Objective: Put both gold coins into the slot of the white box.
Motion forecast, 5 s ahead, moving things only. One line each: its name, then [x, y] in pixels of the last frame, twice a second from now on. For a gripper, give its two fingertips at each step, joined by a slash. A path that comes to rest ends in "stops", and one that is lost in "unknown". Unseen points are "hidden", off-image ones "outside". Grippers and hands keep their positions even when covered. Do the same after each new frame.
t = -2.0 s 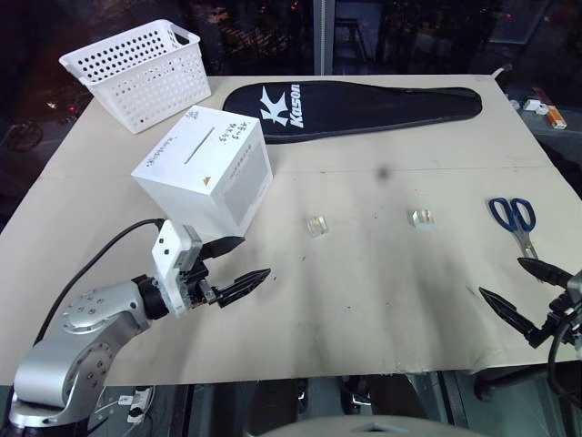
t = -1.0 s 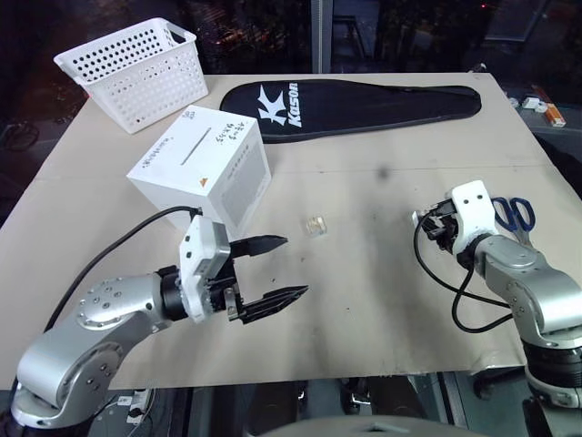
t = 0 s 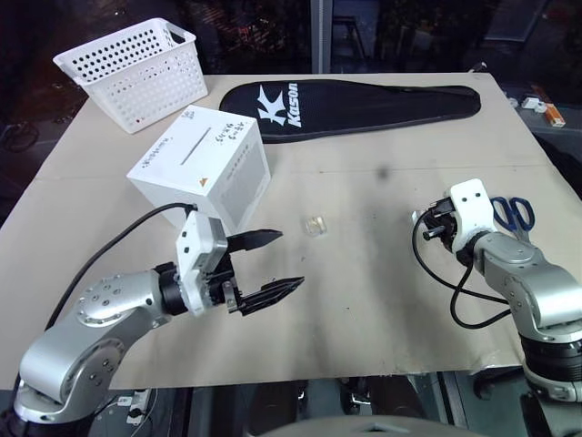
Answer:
gold coin: hidden [420, 214] [423, 212] [377, 198] [352, 208] [340, 213] [336, 218] [336, 222] [333, 226] stops
left gripper: [305, 279]/[284, 233] [307, 268]/[286, 225] [312, 259]/[287, 218] [322, 242]/[307, 214] [328, 228]/[321, 209] [332, 228]/[324, 209] [328, 228]/[324, 219] stops
right gripper: [420, 218]/[426, 212] [422, 217]/[425, 213] [426, 216]/[428, 212] [380, 203]/[384, 197] [356, 213]/[360, 206] [345, 218]/[349, 210] [341, 223]/[345, 216] [342, 227]/[345, 219] [335, 234]/[340, 226] stops

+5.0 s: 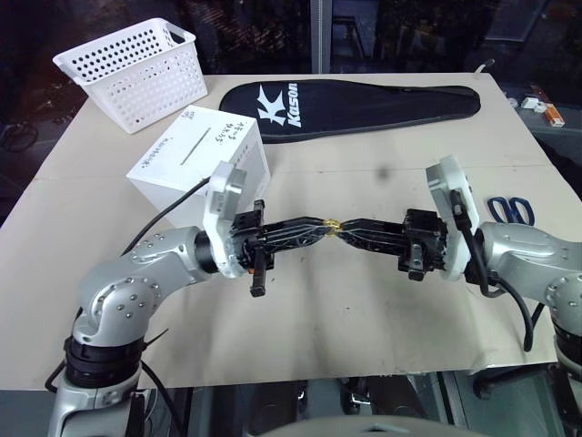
gold coin: [331, 227] [269, 178] [193, 119] hidden hidden hidden hidden hidden hidden hidden hidden
gold coin: hidden hidden [316, 226] [314, 225] [312, 224] [311, 224] [311, 224] [311, 224] [310, 221] [313, 212] [308, 203]
left gripper: [332, 229]/[326, 221] [271, 178]/[266, 172] [196, 117]/[194, 114] [201, 134]/[197, 126] [206, 150]/[200, 139] [224, 217]/[209, 190] [236, 274]/[218, 244] [239, 276]/[220, 246] [239, 279]/[220, 249] [249, 254]/[231, 230] [284, 215]/[274, 200]
right gripper: [335, 232]/[339, 224] [340, 217]/[353, 182] [350, 194]/[372, 136] [341, 203]/[364, 155] [332, 211]/[356, 173] [318, 221]/[335, 200] [306, 231]/[322, 214] [307, 226]/[315, 217] [310, 223]/[314, 218] [314, 216]/[318, 211] [311, 209]/[315, 203]

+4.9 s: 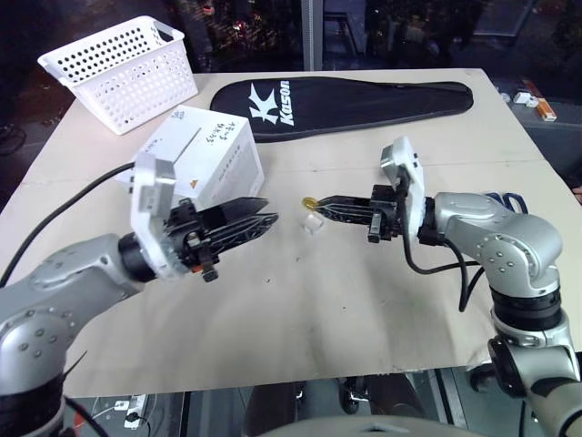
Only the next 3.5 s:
gold coin: [310, 203] [299, 205] [302, 203] [284, 189] [196, 136] hidden hidden hidden
left gripper: [279, 216]/[269, 201] [302, 212]/[292, 196] [300, 207]/[294, 199] [281, 193]/[276, 188] [194, 139]/[190, 135] [204, 147]/[194, 137] [243, 173]/[224, 154] [281, 198]/[255, 171]
right gripper: [313, 208]/[316, 203] [304, 211]/[308, 203] [306, 210]/[311, 202] [305, 220]/[316, 183] [369, 207]/[388, 151] [396, 217]/[417, 164] [409, 235]/[431, 188] [422, 252]/[445, 213]

